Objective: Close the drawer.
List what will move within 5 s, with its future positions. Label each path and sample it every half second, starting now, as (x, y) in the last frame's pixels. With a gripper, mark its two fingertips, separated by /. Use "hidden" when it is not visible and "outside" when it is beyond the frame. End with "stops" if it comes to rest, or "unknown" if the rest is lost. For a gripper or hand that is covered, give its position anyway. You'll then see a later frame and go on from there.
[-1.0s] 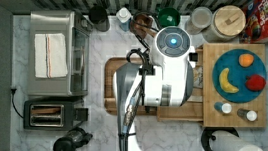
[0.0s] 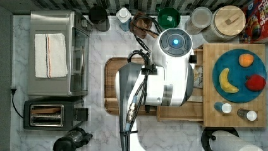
wooden drawer with black handle: (181, 85) (181, 85) (181, 85) (181, 85) (181, 85) (181, 85) (186, 85) (194, 85) (212, 85) (225, 85) (225, 85)
gripper: (161, 74)/(152, 66) (150, 75)/(131, 67) (131, 73)/(119, 71) (127, 79)/(124, 79) (135, 81)/(132, 81) (143, 84)/(140, 84) (146, 85)/(143, 85) (157, 84)/(154, 85) (179, 83)/(176, 84) (191, 84)/(188, 84) (192, 84)/(188, 85)

